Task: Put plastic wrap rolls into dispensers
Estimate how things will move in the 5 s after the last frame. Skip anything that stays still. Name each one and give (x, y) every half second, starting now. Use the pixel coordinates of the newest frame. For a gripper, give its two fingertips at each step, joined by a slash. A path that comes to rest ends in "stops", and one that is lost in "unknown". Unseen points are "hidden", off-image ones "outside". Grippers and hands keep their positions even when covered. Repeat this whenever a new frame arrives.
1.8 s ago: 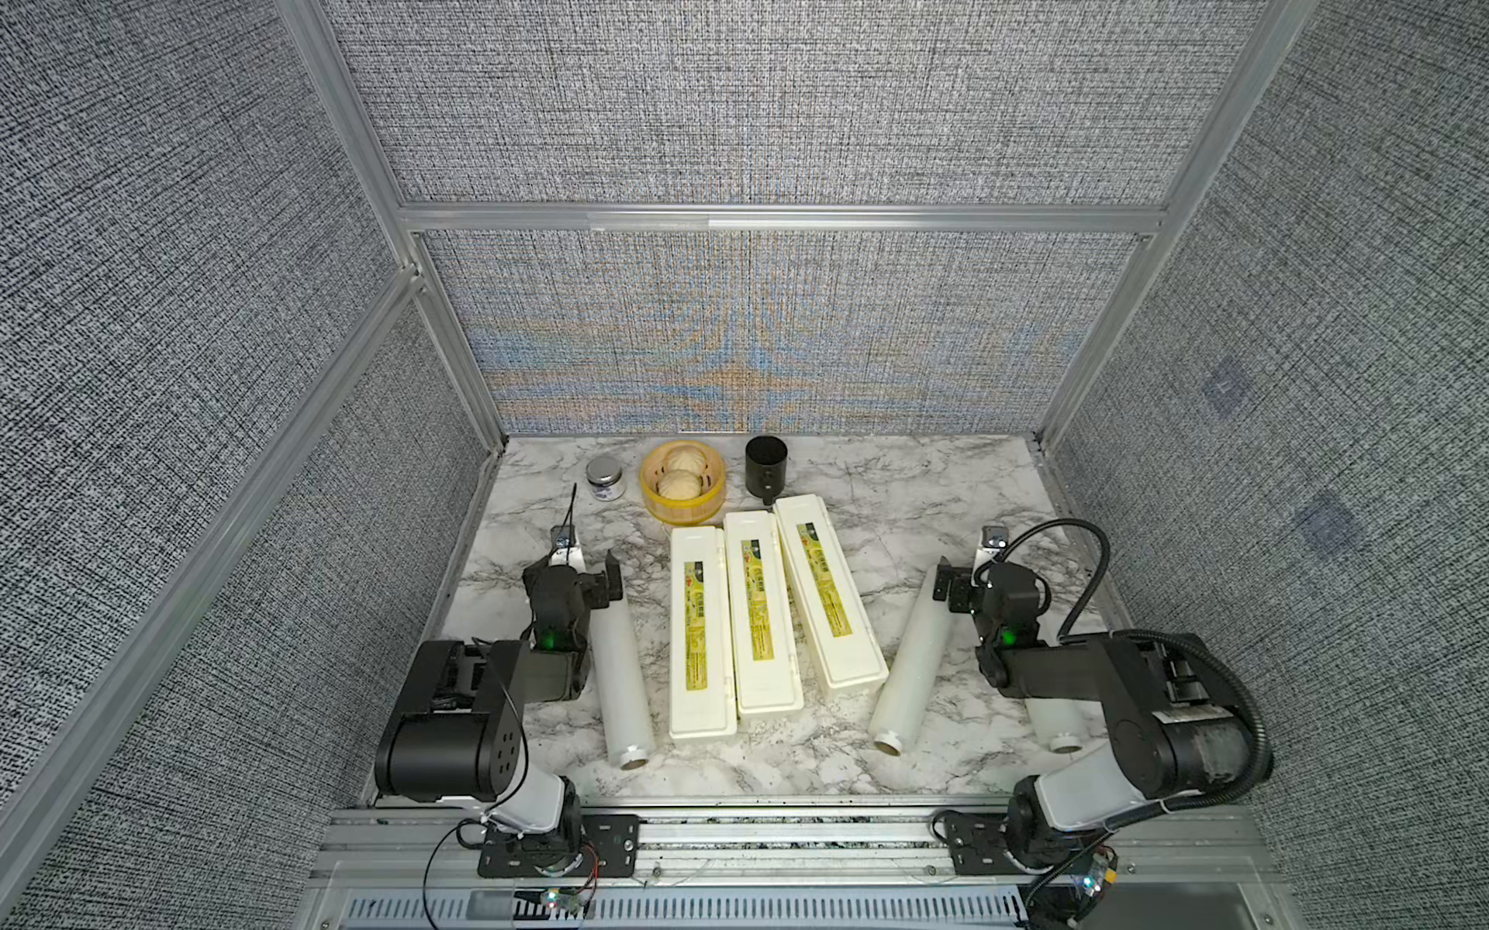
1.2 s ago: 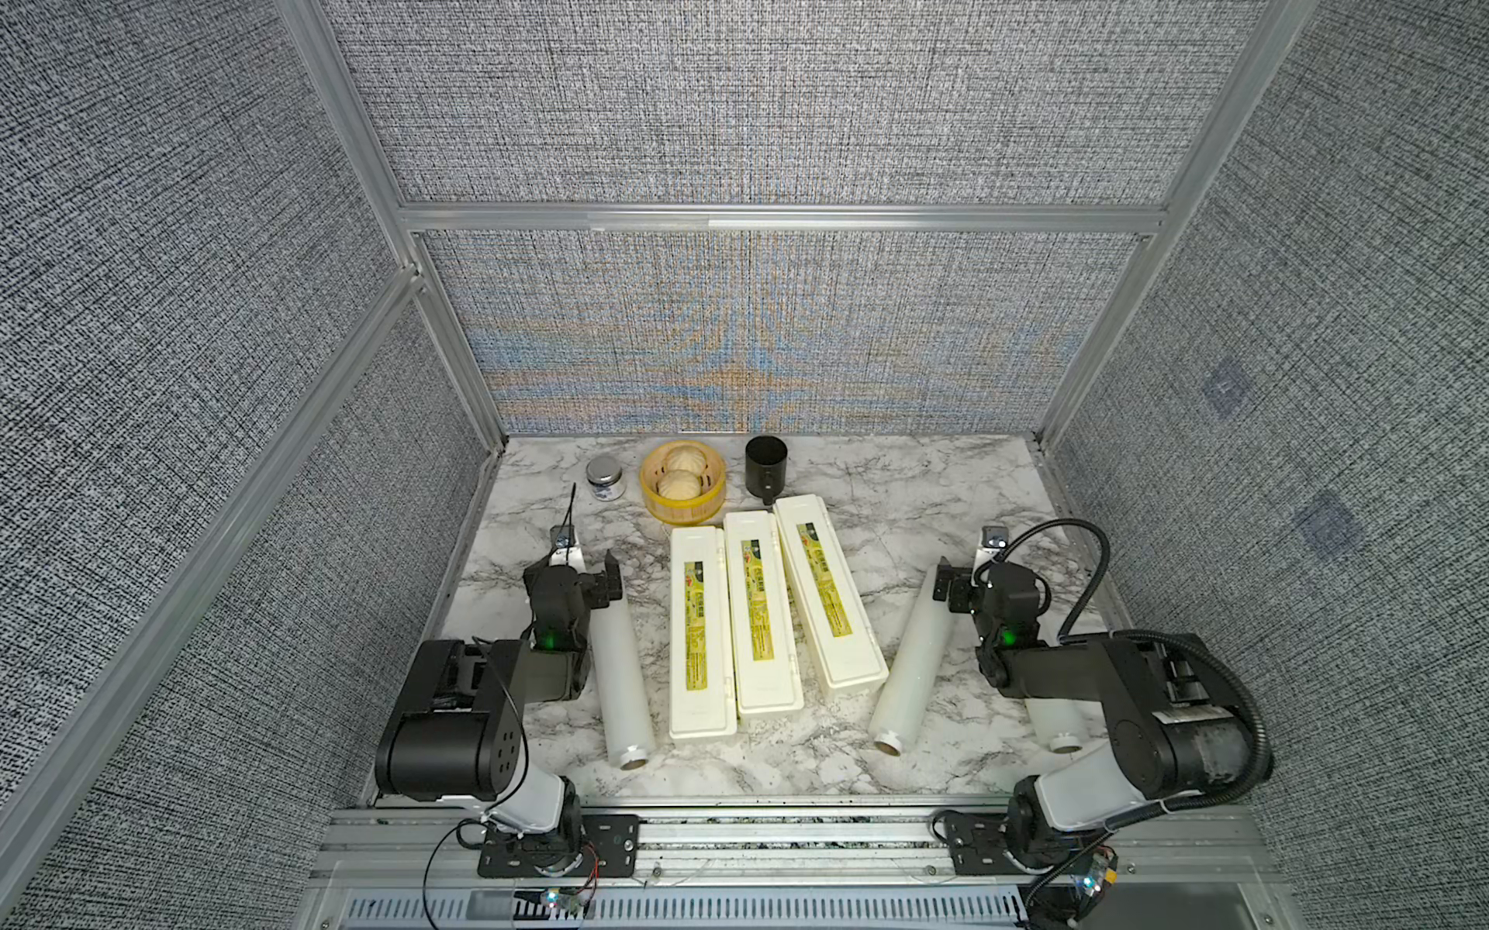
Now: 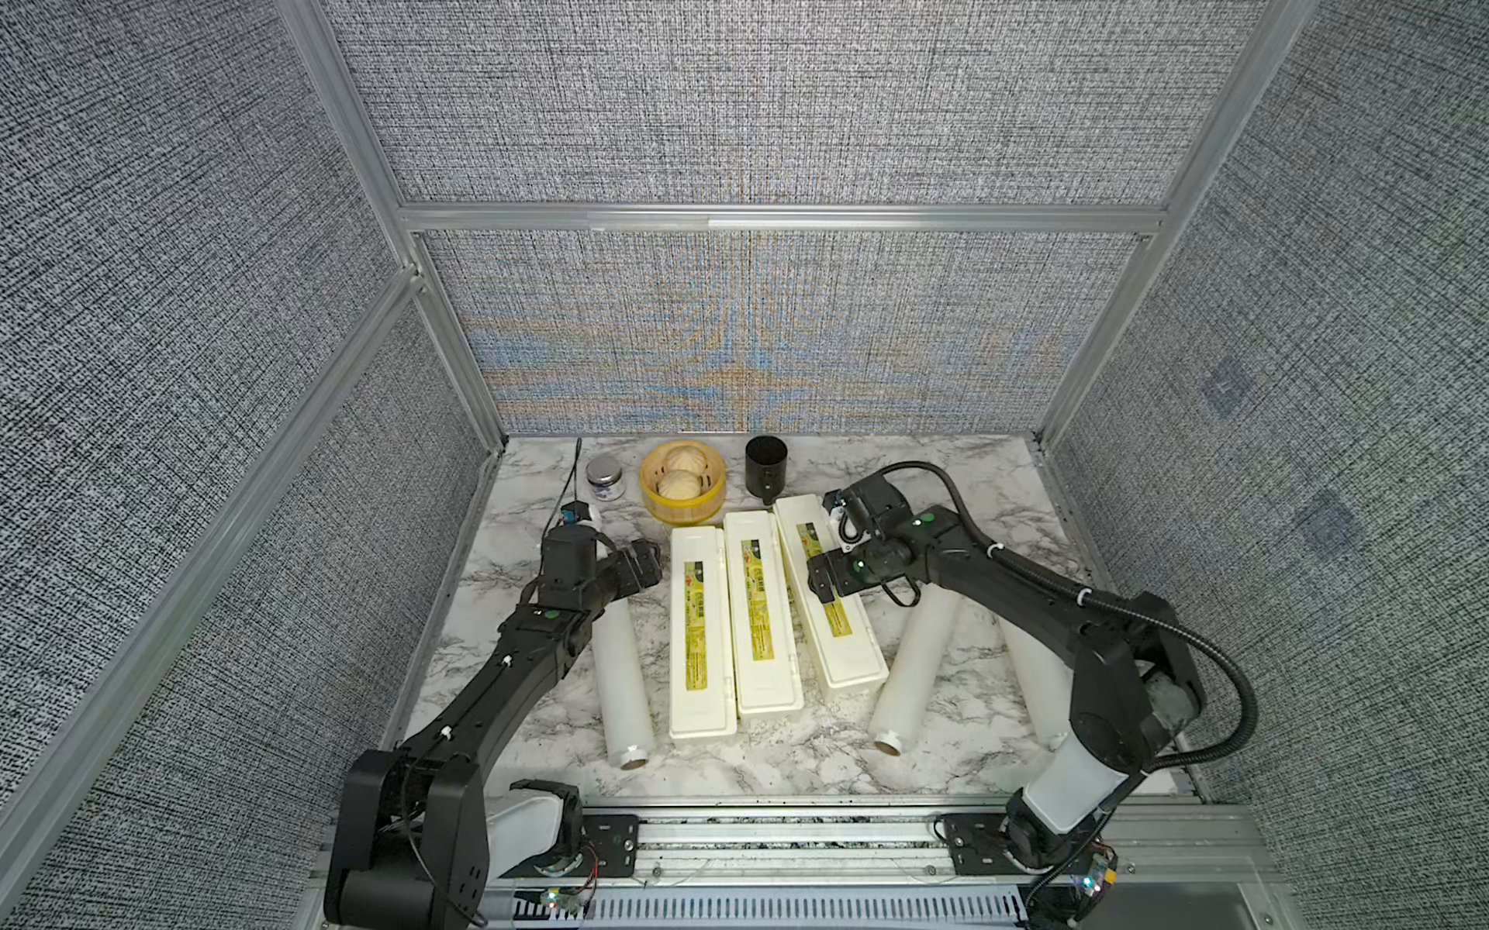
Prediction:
white dispenser lid with yellow label: (828, 588) (832, 585) (844, 576) (859, 562) (857, 551) (843, 549) stops
white dispenser base tray: (831, 598) (833, 594) (841, 583) (842, 568) (830, 556) (817, 553) stops
robot's left gripper: (605, 565)/(655, 547) (623, 568)/(673, 552) (631, 561)/(680, 545) (693, 514)/(725, 500) (762, 485)/(773, 473) (775, 473)/(783, 461) (780, 475)/(788, 463) (796, 486)/(801, 472) (784, 476)/(791, 462) stops
robot's right gripper: (811, 585)/(861, 568) (798, 597)/(850, 581) (806, 592)/(854, 580) (830, 564)/(873, 563) (822, 554)/(841, 555) (813, 554)/(826, 555) (812, 555)/(824, 559) (810, 553)/(821, 557) (813, 552)/(822, 556) (809, 555)/(818, 559) (801, 537)/(812, 542)

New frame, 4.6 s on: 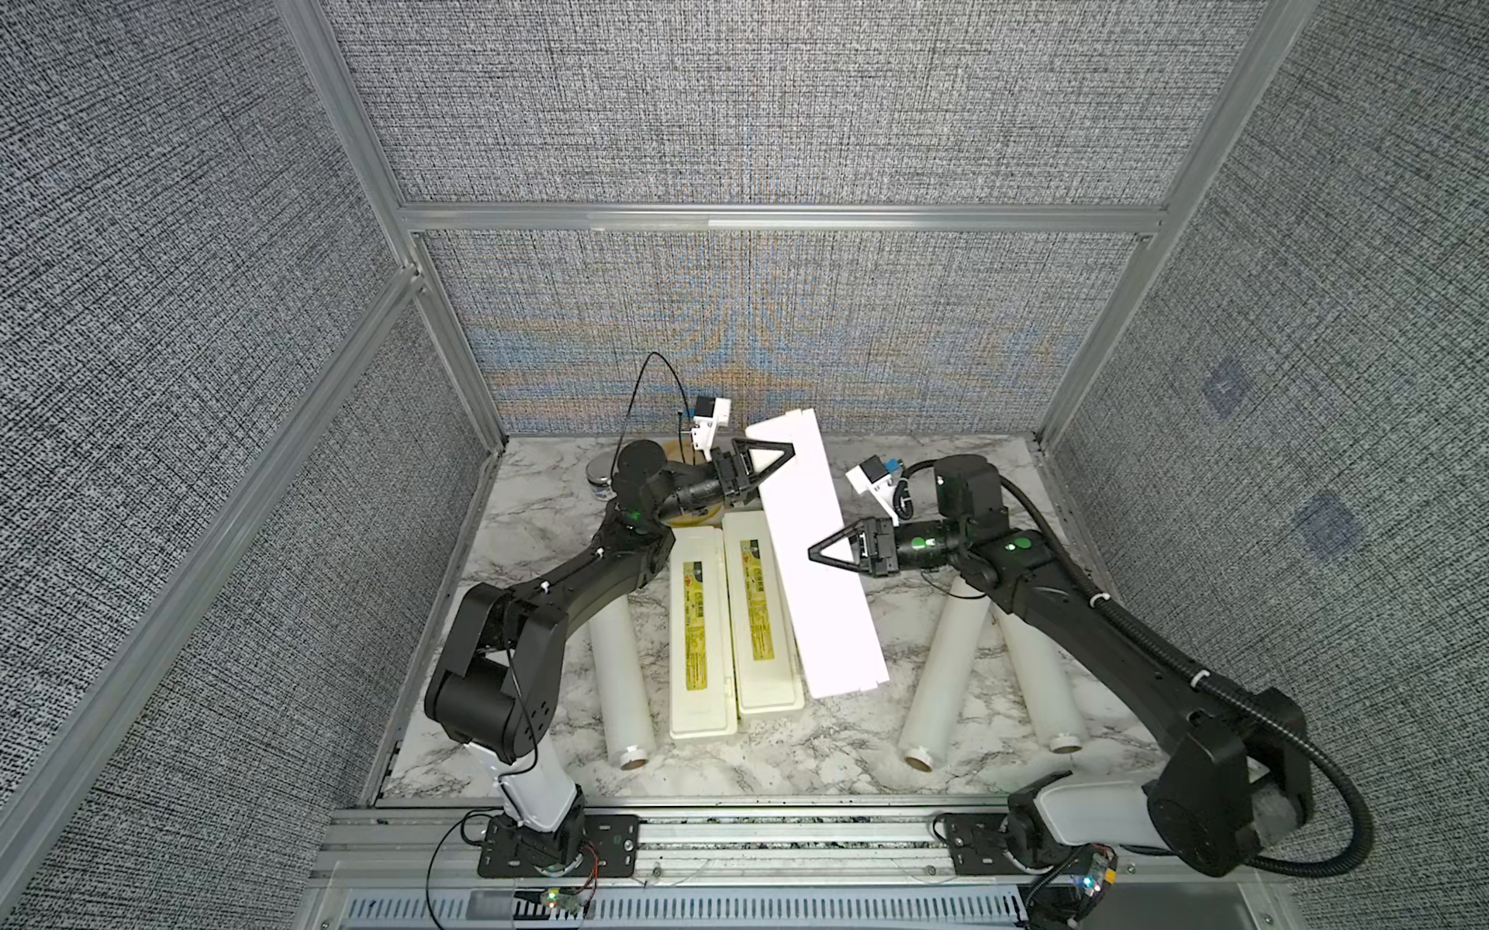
white dispenser lid with yellow label: (840, 549) (842, 560) (854, 560) (861, 553) (882, 558) stops
white dispenser base tray: (814, 553) (812, 565) (803, 567) (793, 565) (782, 584) (778, 588) (784, 586) (799, 579) (818, 572) (833, 555) (846, 551)
robot's left gripper: (787, 465)/(793, 451) (795, 472)/(798, 460) (795, 473)/(796, 462) (784, 473)/(788, 459) (763, 500)/(778, 483) (754, 507)/(769, 490) (753, 509)/(770, 490) (773, 499)/(793, 480) (804, 491)/(819, 472) (803, 488)/(815, 466) (759, 484)/(778, 464)
robot's right gripper: (809, 554)/(818, 558) (798, 529)/(808, 534) (817, 518)/(817, 524) (826, 507)/(841, 515) (845, 525)/(886, 531) (850, 532)/(897, 534) (859, 526)/(909, 527) (855, 513)/(888, 522) (811, 537)/(818, 544) (810, 526)/(810, 526) (826, 517)/(826, 518)

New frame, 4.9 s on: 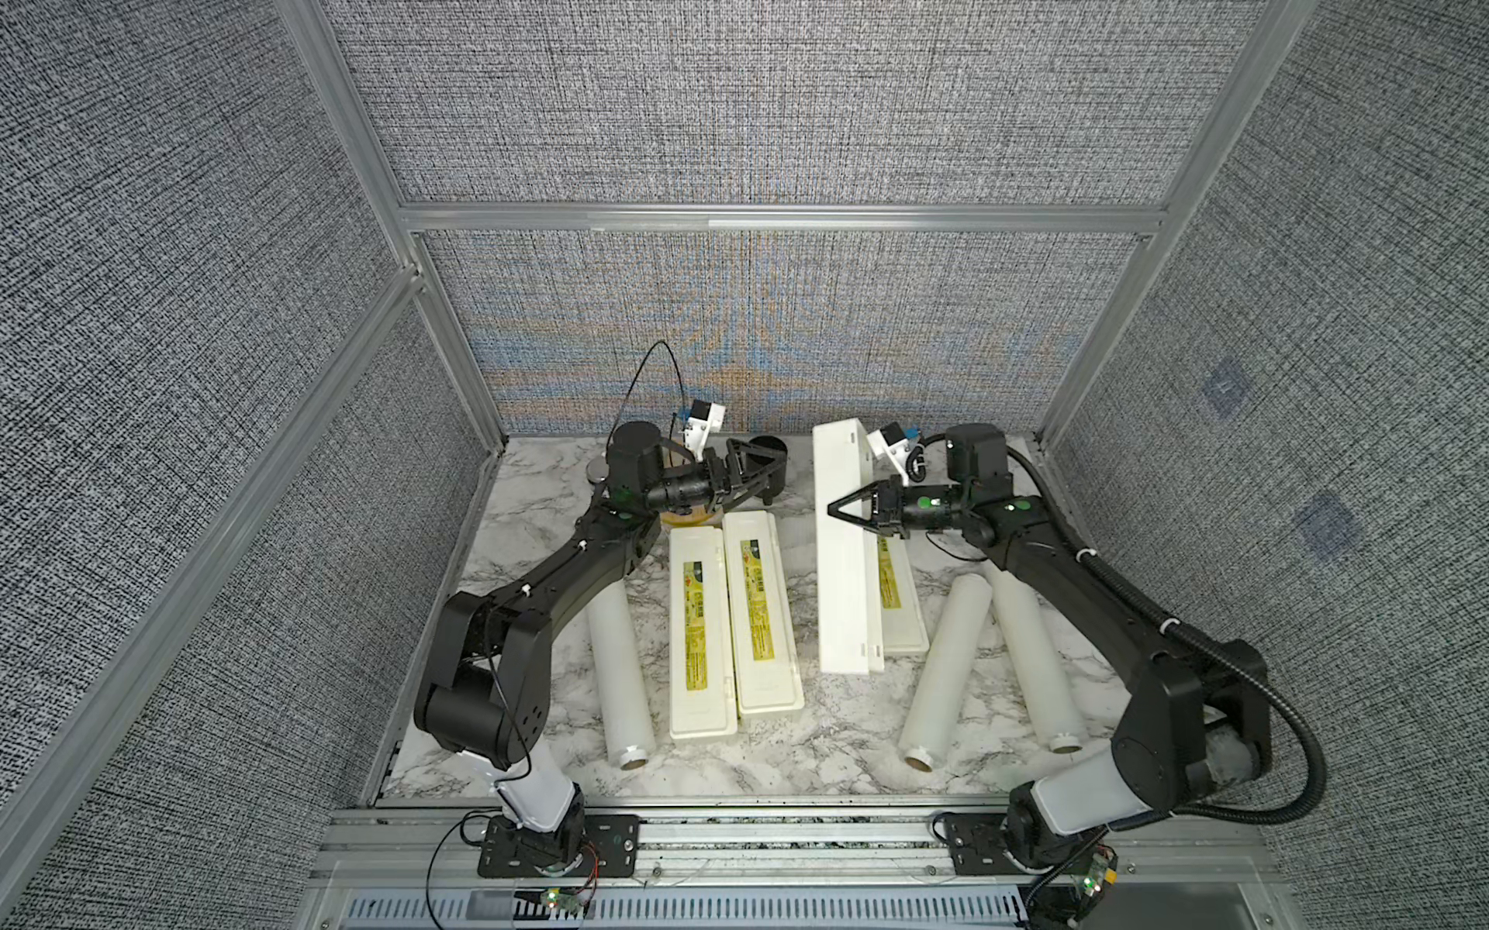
white dispenser base tray: (847, 546) (842, 571) (838, 591) stops
plastic wrap roll: (945, 670) (945, 670) (945, 670) (945, 670) (945, 670) (951, 670) (957, 663) (966, 624) (996, 588) (1049, 582) (1085, 596)
plastic wrap roll: (1033, 649) (1033, 649) (1033, 649) (1033, 649) (1033, 649) (1035, 649) (1041, 649) (1052, 649) (1064, 649) (1079, 649) (1091, 648)
robot's left gripper: (768, 478)/(783, 457) (714, 519)/(750, 505) (665, 554)/(706, 533) (628, 592)/(679, 570) (627, 595)/(678, 573) (632, 588)/(682, 565) (635, 587)/(683, 564) stops
robot's right gripper: (828, 509)/(829, 509) (803, 553)/(805, 553) (798, 563)/(816, 564) (833, 567)/(860, 569) (922, 624)/(971, 637) (924, 665)/(969, 681) (935, 662)/(970, 674) (938, 621)/(978, 629) (955, 582)/(995, 582) (1045, 574)/(1091, 583) (1066, 587)/(1099, 616)

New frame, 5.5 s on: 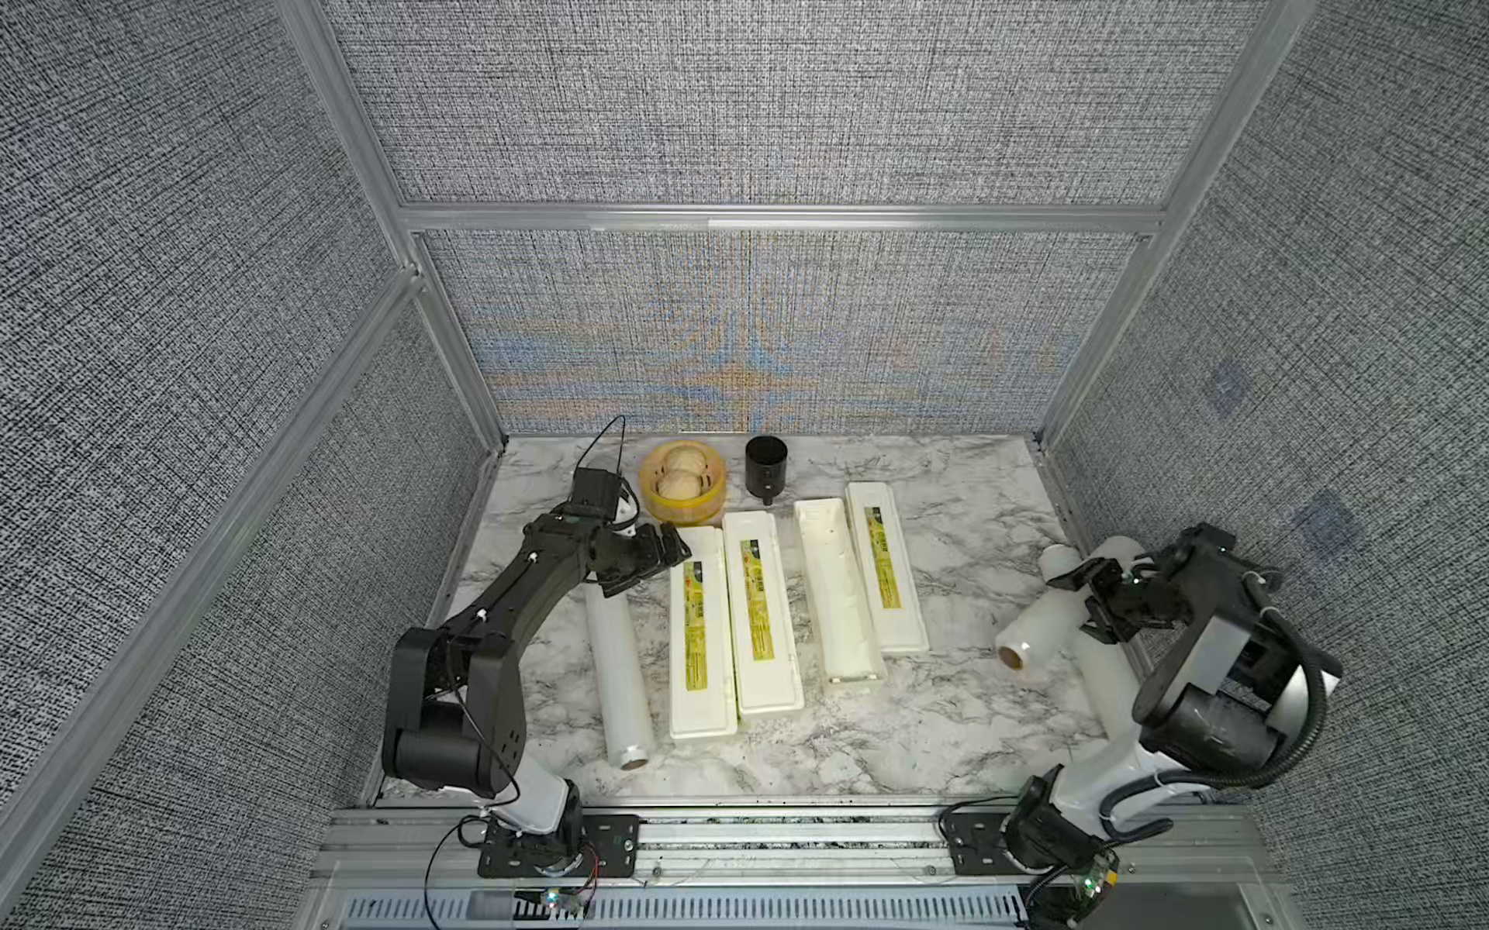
plastic wrap roll: (1070, 602) (1046, 605) (1055, 599) (1027, 596) (950, 562) (862, 548) (839, 572) (834, 586) (840, 593) (850, 599) (856, 602)
plastic wrap roll: (1096, 646) (1063, 646) (1026, 646) (997, 646) (980, 648) stops
robot's right gripper: (1049, 585)/(1067, 619) (1026, 585)/(1044, 620) (1019, 589)/(1055, 610) (1006, 605)/(1048, 609) (928, 557)/(963, 553) (831, 549)/(865, 553) (811, 578)/(845, 580) (811, 592)/(844, 591) (812, 595)/(846, 595) (830, 601)/(867, 599) (829, 596)/(873, 593)

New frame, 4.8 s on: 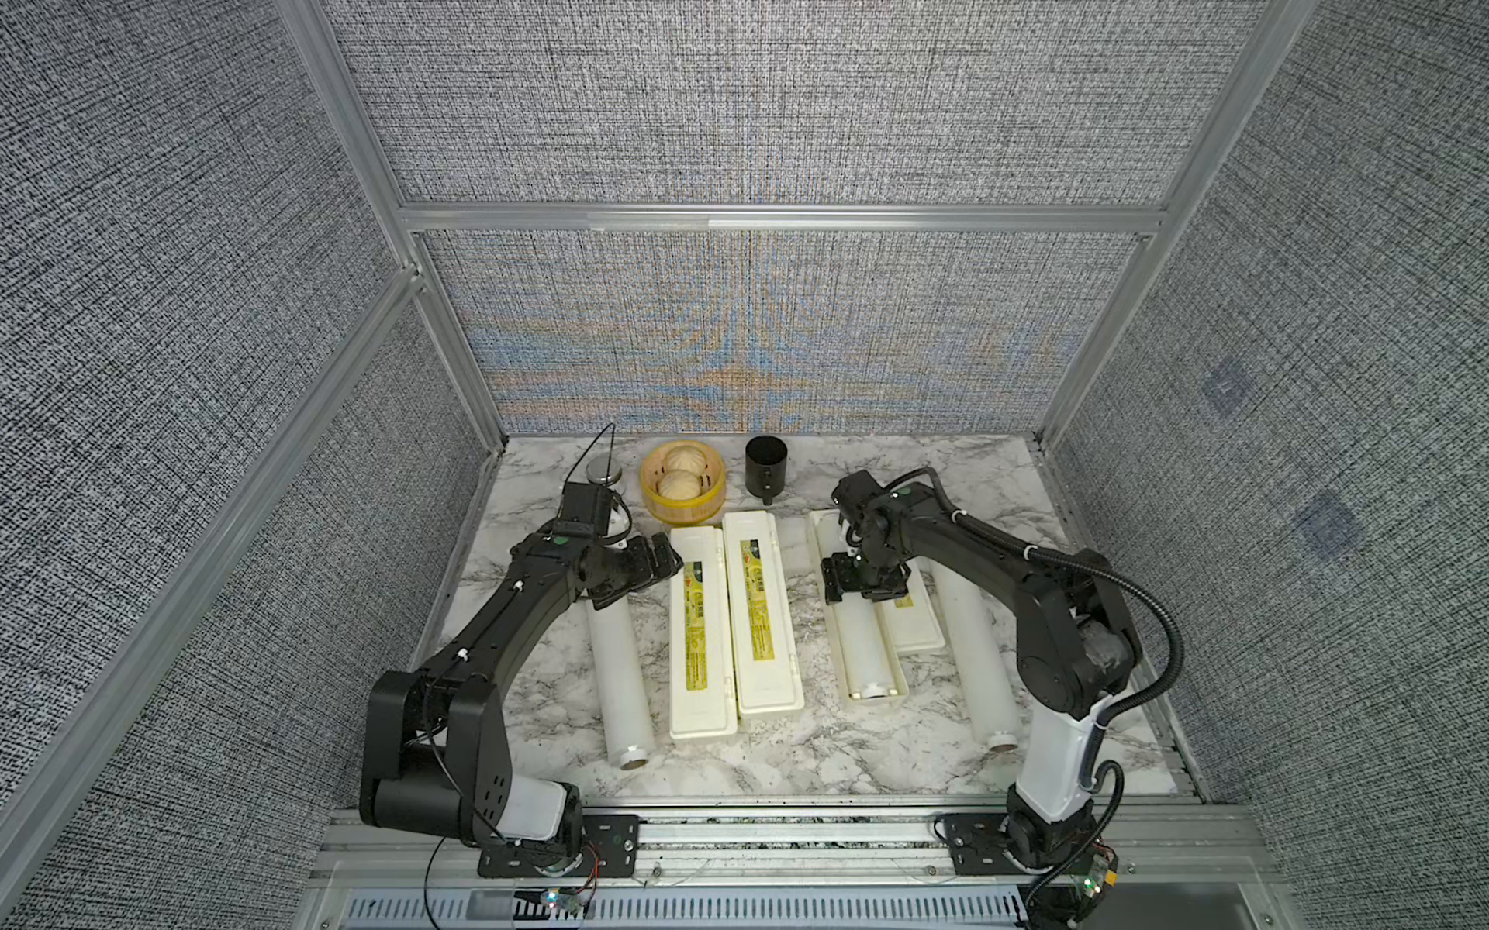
plastic wrap roll: (975, 649) (978, 649) (981, 649) (986, 649) (979, 647) (967, 624) (958, 623) (911, 591) (839, 580) (817, 601) (820, 614)
robot's right gripper: (828, 601)/(871, 598) (853, 571)/(897, 569) (906, 582)/(951, 581) (945, 607)/(993, 608) (956, 643)/(1001, 644) (945, 629)/(984, 632) (929, 619)/(968, 618) (910, 581)/(947, 580) (794, 570)/(828, 572) (798, 597)/(833, 597) (796, 609)/(836, 605)

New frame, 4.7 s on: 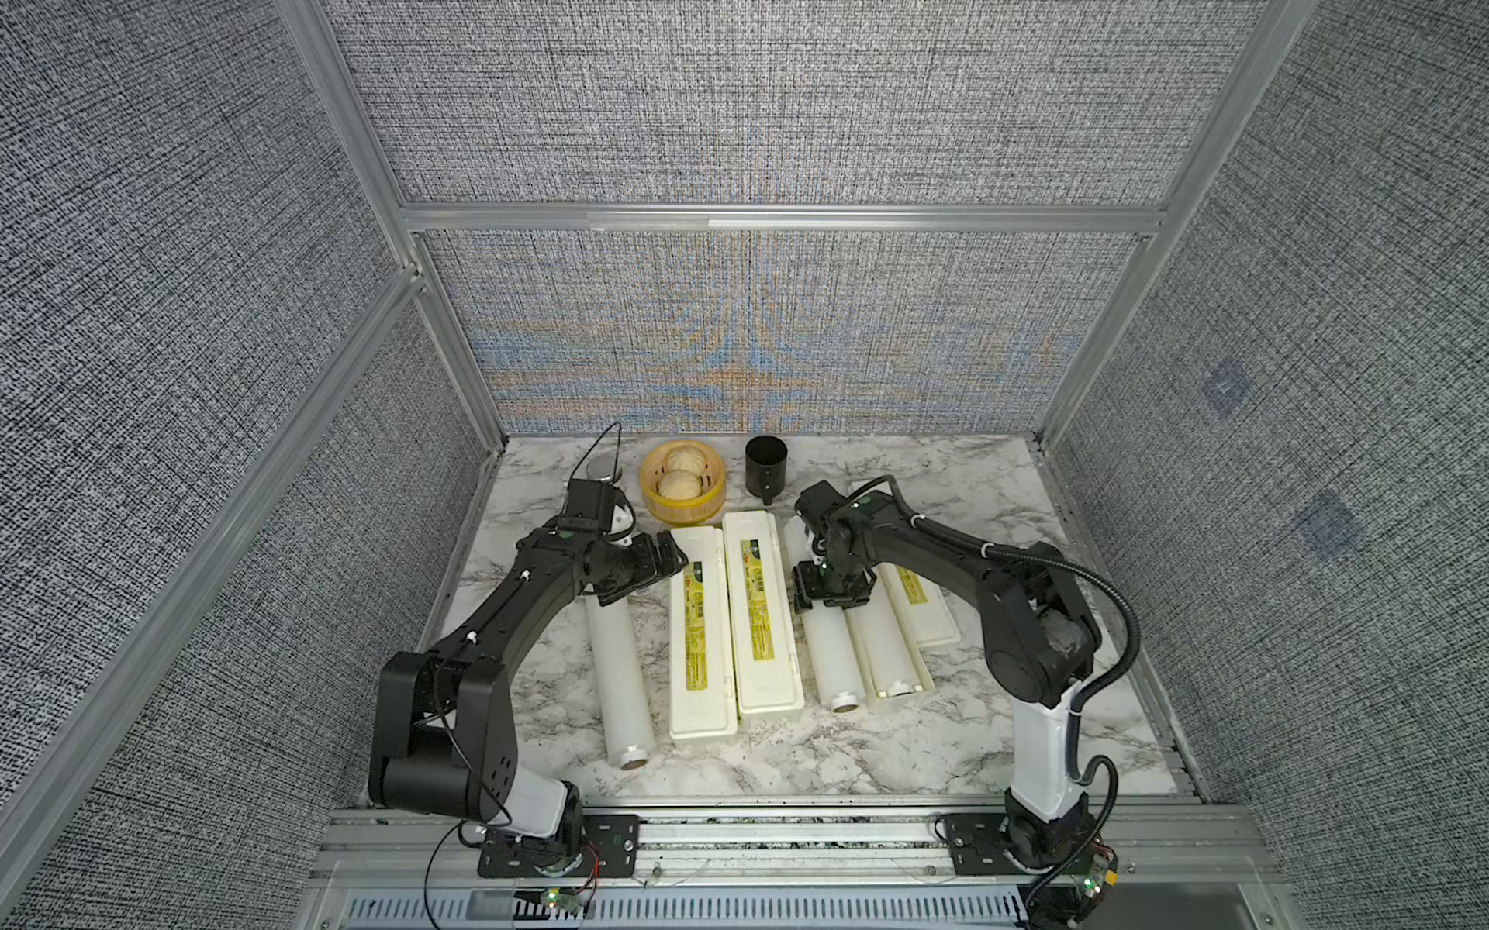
white dispenser lid with yellow label: (905, 563) (905, 563) (905, 563) (908, 564) (912, 566) (918, 559) (902, 573) (886, 592) (880, 599) stops
robot's left gripper: (637, 584)/(685, 561) (638, 584)/(686, 561) (644, 584)/(691, 560) (649, 574)/(695, 549) (649, 572)/(695, 547) (659, 564)/(706, 541) (733, 550)/(779, 531) (799, 553)/(844, 533) (816, 564)/(857, 546) (815, 578)/(855, 563) (830, 582)/(864, 566)
robot's right gripper: (800, 608)/(835, 605) (795, 594)/(839, 589) (879, 560)/(923, 557) (892, 560)/(935, 555) (881, 572)/(926, 564) (891, 564)/(936, 559) (872, 578)/(917, 570) (849, 609)/(895, 601) stops

